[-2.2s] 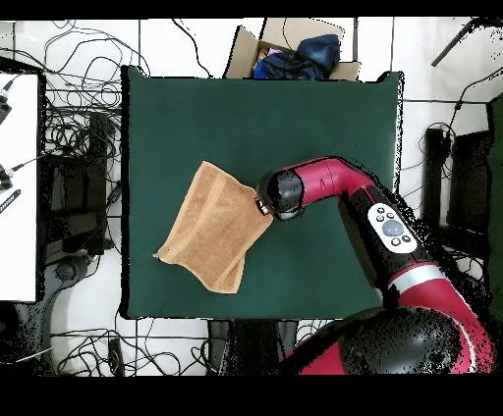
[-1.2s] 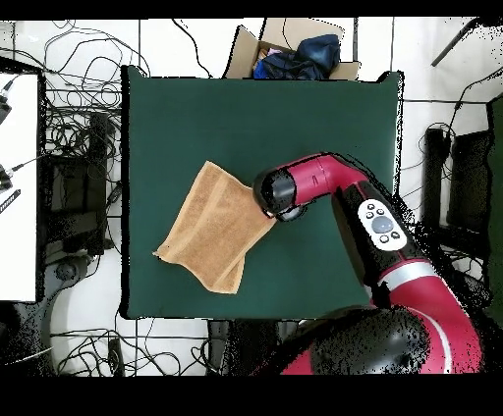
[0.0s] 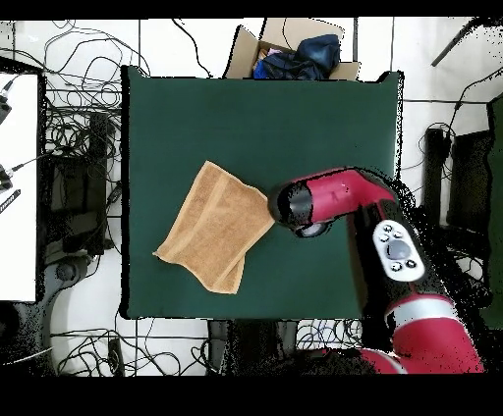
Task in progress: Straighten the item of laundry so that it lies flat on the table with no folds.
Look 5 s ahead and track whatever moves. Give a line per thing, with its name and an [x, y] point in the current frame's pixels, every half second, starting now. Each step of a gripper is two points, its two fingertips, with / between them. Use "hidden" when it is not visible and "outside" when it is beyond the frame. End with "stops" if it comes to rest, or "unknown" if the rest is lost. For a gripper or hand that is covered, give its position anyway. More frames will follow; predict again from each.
gripper: [310, 218]/[310, 218] [305, 216]/[305, 216] [279, 199]/[279, 199] [265, 196]/[265, 196] [257, 200]/[257, 200] [252, 210]/[252, 210] [255, 210]/[255, 210] [268, 210]/[268, 210] [283, 215]/[283, 215] stops

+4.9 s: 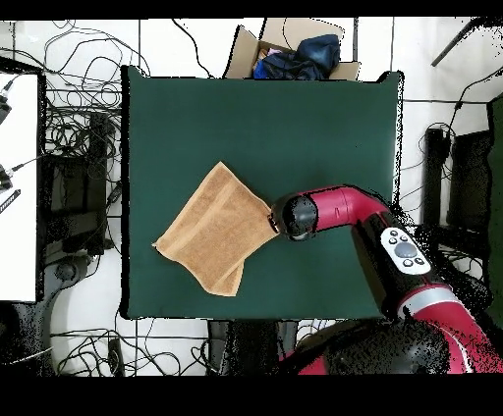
orange towel: [219, 228] [219, 228] [218, 228] [218, 229] [217, 230] [215, 234] [217, 234] [221, 236] [225, 236] [228, 238] [232, 245]
gripper: [285, 218]/[285, 218] [285, 218]/[285, 218] [276, 224]/[287, 217] [276, 224]/[287, 217] [270, 233]/[281, 226] [274, 241]/[274, 241] [276, 242]/[276, 242] [286, 245]/[286, 245] [284, 249]/[284, 249] [286, 253]/[286, 253] [286, 268]/[286, 268]

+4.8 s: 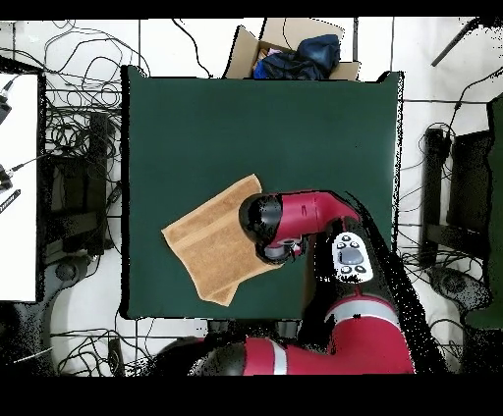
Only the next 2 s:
orange towel: [229, 239] [235, 251] [241, 274] [246, 289] [248, 293]
gripper: [286, 257]/[286, 257] [283, 286]/[283, 286] [275, 324]/[275, 324] [275, 343]/[275, 343] [277, 345]/[277, 345]

